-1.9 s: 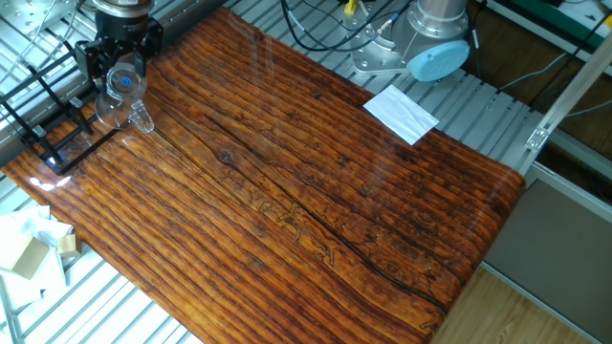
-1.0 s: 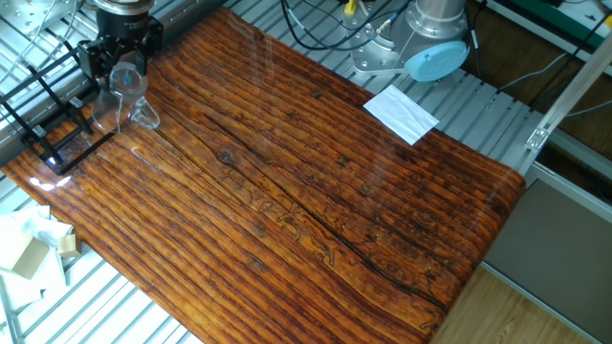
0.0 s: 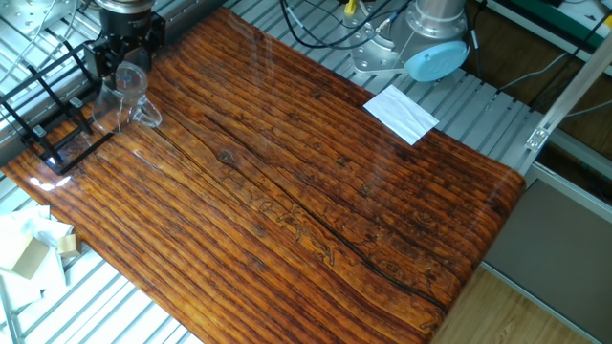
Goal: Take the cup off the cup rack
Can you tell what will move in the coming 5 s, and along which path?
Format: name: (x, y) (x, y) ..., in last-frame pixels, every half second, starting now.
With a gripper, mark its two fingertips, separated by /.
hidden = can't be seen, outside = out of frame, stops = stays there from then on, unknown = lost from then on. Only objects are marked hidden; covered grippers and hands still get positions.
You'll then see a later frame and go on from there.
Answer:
gripper: (147, 70)/(114, 86) (144, 71)/(113, 87) (139, 73)/(109, 89) (134, 74)/(108, 88) (127, 74)/(103, 87) (124, 69)/(97, 84) (133, 76)/(103, 91) (141, 78)/(108, 96) (157, 72)/(125, 91) stops

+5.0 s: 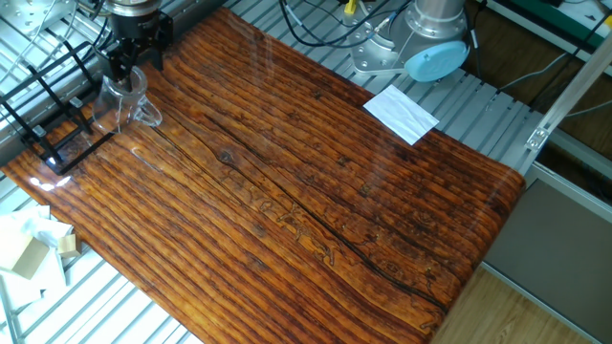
gripper: (159, 69)/(128, 88) (156, 66)/(123, 86) (143, 68)/(117, 83) (131, 69)/(104, 82) (126, 74)/(99, 87) (131, 79)/(105, 89) (140, 80)/(108, 90) (156, 75)/(109, 91) (152, 78)/(112, 93) (143, 80)/(102, 93) (137, 91)/(95, 103)

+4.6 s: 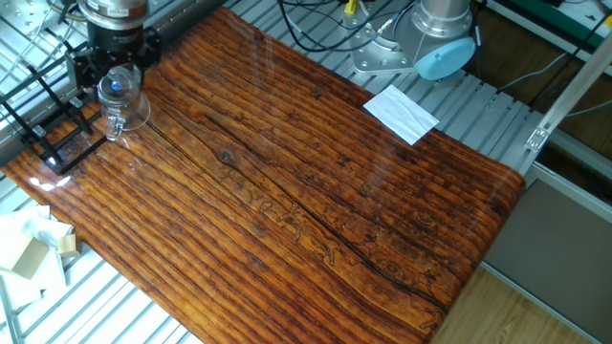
gripper: (138, 84)/(97, 97) (138, 95)/(96, 105) (140, 101)/(97, 108) (140, 104)/(97, 108) (143, 105)/(101, 108) (145, 105)/(106, 107) (142, 106)/(104, 108) (141, 106)/(105, 108) (139, 105)/(105, 106) stops

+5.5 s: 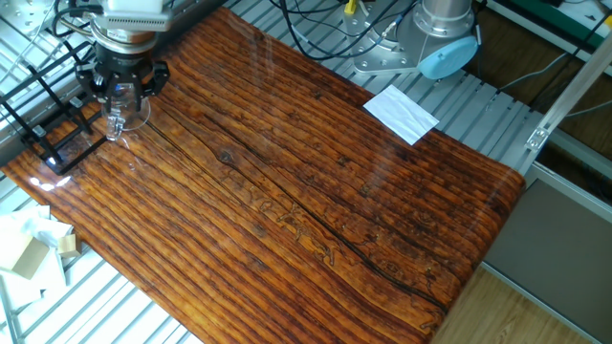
gripper: (138, 107)/(110, 108) (142, 103)/(115, 104) (137, 99)/(110, 101) (127, 96)/(99, 97) (120, 94)/(92, 94) (119, 95)/(90, 94) (118, 100)/(91, 100) (114, 105)/(89, 106) (110, 102)/(87, 103) (119, 99)/(96, 100) (127, 93)/(104, 95)

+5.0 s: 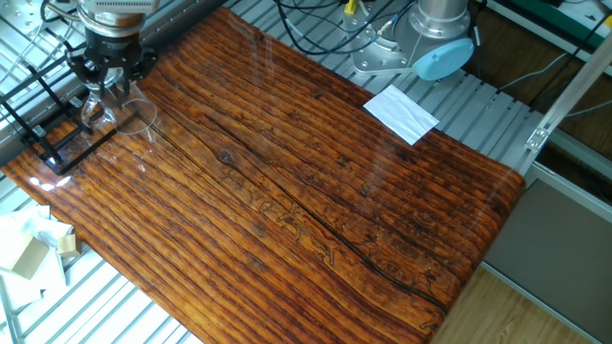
gripper: (128, 92)/(104, 94) (134, 87)/(99, 90) (141, 92)/(118, 95) (129, 92)/(110, 94) (115, 97)/(95, 99) (107, 99)/(90, 100) (116, 98)/(101, 99) (118, 97)/(105, 98) (123, 96)/(110, 97) (131, 94)/(119, 96) (134, 93)/(124, 94)

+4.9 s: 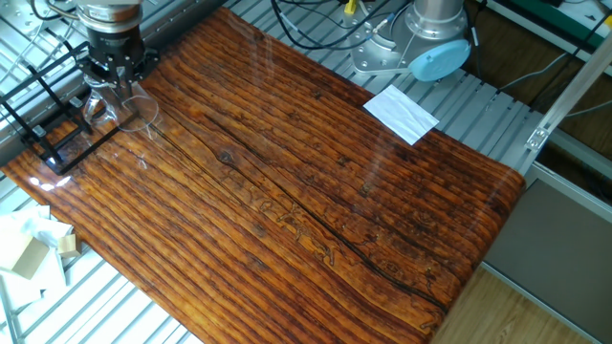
gripper: (132, 94)/(121, 95) (135, 92)/(127, 93) (140, 92)/(133, 93) (144, 93)/(138, 93) (146, 91)/(138, 92) (140, 87)/(132, 88) (134, 87)/(127, 88) (133, 88)/(126, 88) (132, 81)/(126, 82) (133, 77)/(125, 77) (138, 61)/(127, 61)

